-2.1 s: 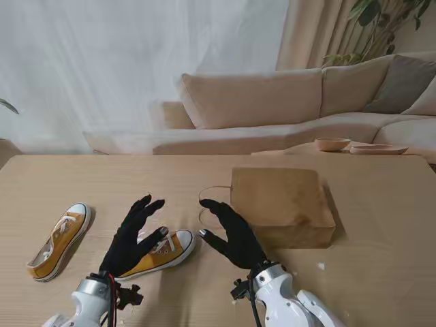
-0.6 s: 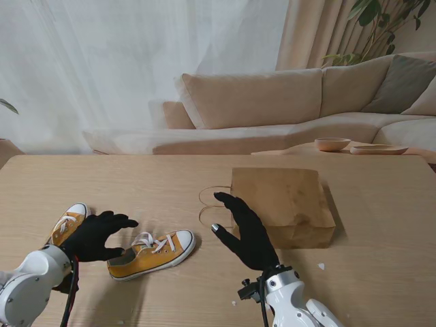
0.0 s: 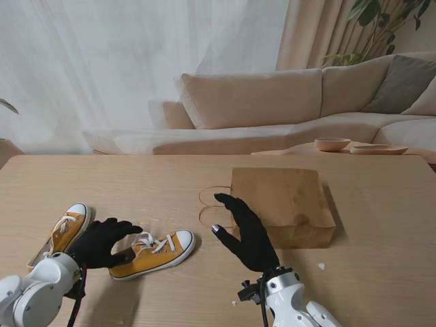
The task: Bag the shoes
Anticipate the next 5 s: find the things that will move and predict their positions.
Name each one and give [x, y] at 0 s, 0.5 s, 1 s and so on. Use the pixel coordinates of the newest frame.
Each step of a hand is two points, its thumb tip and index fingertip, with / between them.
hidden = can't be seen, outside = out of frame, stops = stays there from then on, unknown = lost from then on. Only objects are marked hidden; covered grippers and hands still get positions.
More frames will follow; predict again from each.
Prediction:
yellow canvas sneaker: [152, 255] [152, 255] [151, 254] [139, 248] [109, 239] [88, 246] [84, 245] [84, 243] [83, 245] stops
left robot hand: [133, 255]/[142, 230] [135, 255]/[151, 229] [136, 251]/[149, 235] [129, 246]/[132, 230] [102, 242]/[97, 222] [81, 251]/[72, 231] [77, 250]/[66, 233] [77, 248]/[66, 231] [77, 249]/[65, 232] [75, 249]/[62, 234] [75, 249]/[60, 230]

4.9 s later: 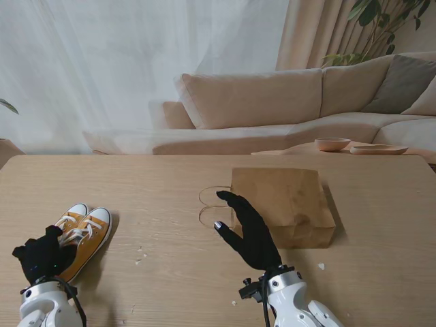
yellow canvas sneaker: [82, 245] [78, 249] [78, 251] [77, 253] [77, 254] [78, 255] [80, 254] [84, 250] [96, 247] [107, 243] [113, 241]
yellow canvas sneaker: [59, 241] [59, 240] [59, 240] [59, 240] [59, 240] [59, 240] [62, 238] [66, 233] [82, 226] [99, 217] [110, 211]
left robot hand: [76, 249]/[61, 231] [69, 249]/[54, 227] [67, 254]/[52, 231] [69, 255]/[48, 231] [66, 260]/[45, 242] [64, 262]/[46, 245] [69, 260]/[54, 240] [72, 256]/[62, 234] [82, 250]/[76, 225] [90, 246]/[88, 215] [96, 243]/[96, 208]

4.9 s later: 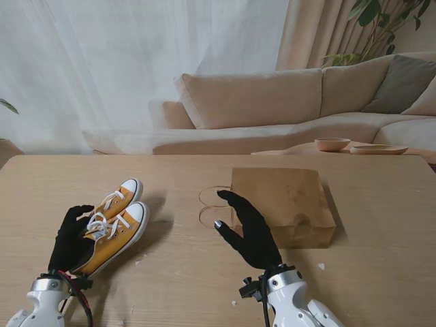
yellow canvas sneaker: [111, 240] [121, 244] [129, 241] [132, 241] [132, 241] [139, 244] [158, 250] [175, 250] [193, 248] [208, 247] [220, 249]
yellow canvas sneaker: [107, 211] [122, 212] [132, 211] [136, 211] [136, 211] [143, 215] [163, 221] [179, 222] [197, 221] [212, 221] [221, 223]
brown paper bag: [280, 208] [280, 208] [280, 208] [280, 208] [280, 208] [278, 210] [277, 212] [275, 215] [270, 219] [264, 222] [261, 226]
left robot hand: [94, 243]/[93, 208] [104, 244]/[109, 206] [112, 239]/[120, 203] [116, 238]/[125, 202] [116, 237]/[125, 202] [123, 240]/[133, 205] [144, 245]/[154, 210] [162, 245]/[172, 210] [179, 244]/[185, 209] [192, 245]/[196, 213] [202, 248]/[205, 220]
right robot hand: [216, 223]/[218, 193] [217, 222]/[214, 199] [217, 208]/[213, 188] [217, 198]/[212, 179] [214, 190]/[211, 181] [208, 186]/[206, 182] [207, 187]/[204, 182] [205, 190]/[202, 185] [198, 194]/[195, 191] [193, 197]/[189, 195] [190, 196]/[185, 196]

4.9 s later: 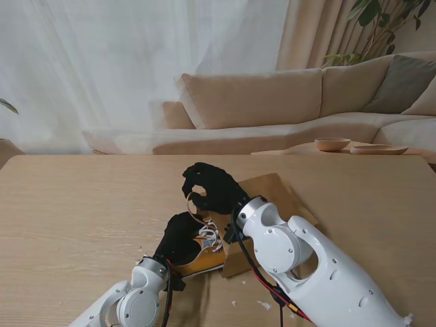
yellow canvas sneaker: [217, 249] [230, 250] [230, 255] [238, 254] hidden hidden hidden hidden hidden hidden hidden
brown paper bag: [262, 224] [260, 233] [258, 238] [255, 237] [254, 241] [253, 245] [251, 247] [250, 247] [253, 245] stops
left robot hand: [200, 248]/[203, 219] [211, 250]/[212, 224] [213, 253]/[215, 225] [219, 253]/[221, 225] [221, 256]/[223, 228] [222, 259]/[225, 231] [222, 260]/[224, 232] [223, 260]/[225, 232] [231, 261]/[232, 233] [235, 260]/[236, 231] [232, 258]/[234, 228]
right robot hand: [191, 196]/[186, 196] [187, 196]/[183, 196] [188, 201]/[182, 202] [177, 207]/[171, 211] [176, 216]/[170, 220] [176, 225]/[169, 230] [176, 230]/[170, 236] [177, 231]/[170, 238] [172, 235]/[166, 242] [173, 236]/[167, 243] [178, 234]/[172, 241]

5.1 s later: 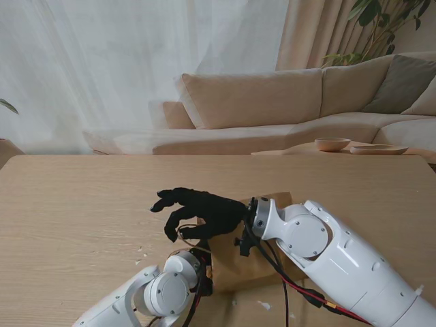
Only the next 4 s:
left robot hand: [231, 258]/[233, 228] [215, 259]/[221, 226] [199, 259]/[204, 226] [175, 249]/[183, 224] [164, 243]/[169, 216] [176, 243]/[177, 215] [176, 244]/[177, 215] [171, 245]/[171, 214] [170, 244]/[170, 212]
right robot hand: [179, 233]/[174, 240] [183, 230]/[177, 236] [186, 226]/[176, 226] [192, 223]/[172, 207] [190, 225]/[179, 199] [191, 233]/[186, 203] [198, 236]/[195, 207] [201, 238]/[199, 208] [200, 240]/[198, 209]

